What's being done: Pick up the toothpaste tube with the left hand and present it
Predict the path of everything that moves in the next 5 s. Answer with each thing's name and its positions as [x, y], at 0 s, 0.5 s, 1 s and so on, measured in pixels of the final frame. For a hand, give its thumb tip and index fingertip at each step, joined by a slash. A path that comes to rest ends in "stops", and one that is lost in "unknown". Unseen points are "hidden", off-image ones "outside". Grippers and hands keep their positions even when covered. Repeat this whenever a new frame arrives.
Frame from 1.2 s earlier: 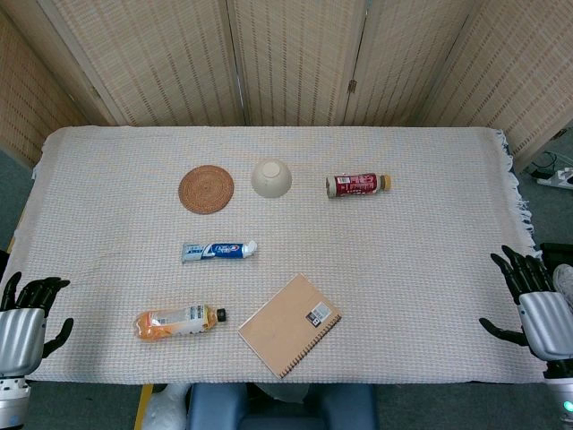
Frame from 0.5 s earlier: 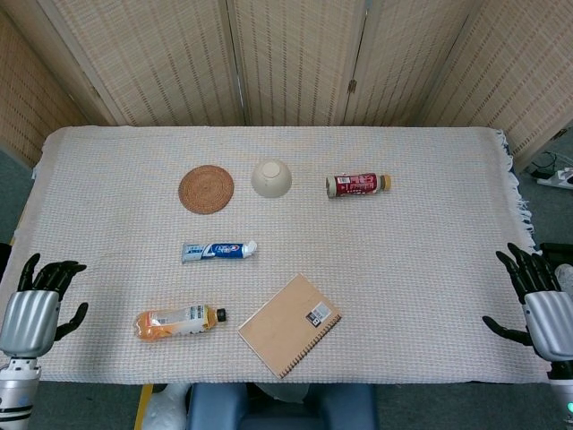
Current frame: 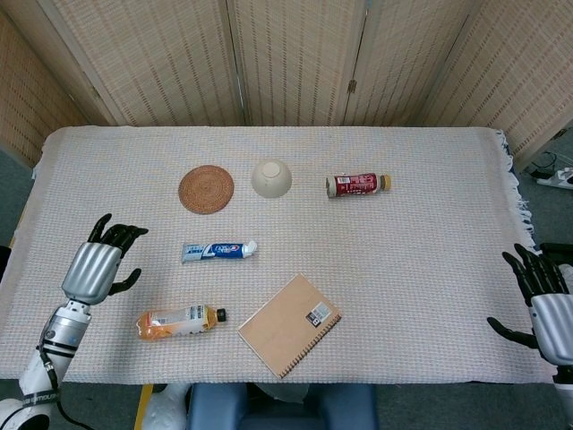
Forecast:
blue and white toothpaste tube: [219, 251] [219, 251] [219, 251] [219, 251] [222, 251] [238, 253] [265, 272] [280, 279] [281, 277] [280, 274] [287, 278]
left robot hand: [139, 270]/[148, 230] [177, 256]/[187, 218] [200, 261]/[210, 228] [212, 263]/[219, 237] [212, 260]/[215, 244] [225, 262]/[227, 246] [251, 280]/[255, 264] [265, 287]/[269, 271] [266, 286]/[270, 269] [267, 285]/[270, 268] [275, 288]/[278, 271]
right robot hand: [488, 319]/[503, 254] [491, 320]/[507, 254] [491, 319]/[506, 254] [492, 318]/[509, 254] [491, 317]/[506, 252] [462, 314]/[466, 248] [390, 308]/[372, 259] [345, 309]/[319, 268] [341, 307]/[316, 267] [346, 306]/[322, 263] [330, 316]/[317, 247]

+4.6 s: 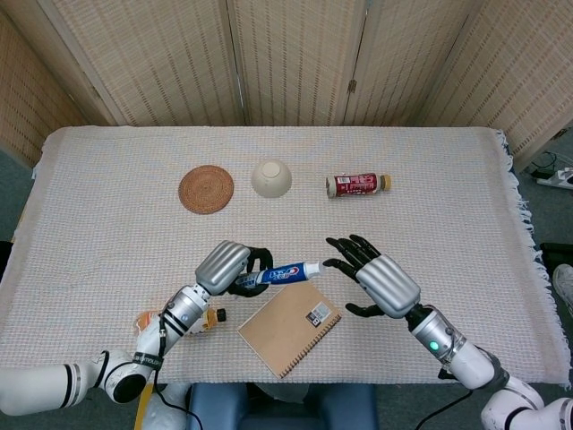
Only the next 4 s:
blue and white toothpaste tube: [280, 274] [288, 279] [290, 276] [289, 274] [288, 272] [280, 270] [255, 262] [238, 261] [238, 261]
left robot hand: [267, 285]/[270, 268] [277, 289]/[279, 272] [279, 287]/[282, 270] [279, 286]/[281, 268] [278, 284]/[280, 266] [269, 281]/[272, 263] [243, 271]/[248, 255] [227, 261]/[240, 231] [154, 252]/[158, 217]
right robot hand: [346, 305]/[323, 262] [326, 318]/[315, 244] [304, 313]/[292, 236] [301, 305]/[289, 229] [306, 301]/[292, 225] [328, 297]/[315, 219] [360, 293]/[350, 212] [381, 298]/[377, 221] [426, 299]/[431, 230]

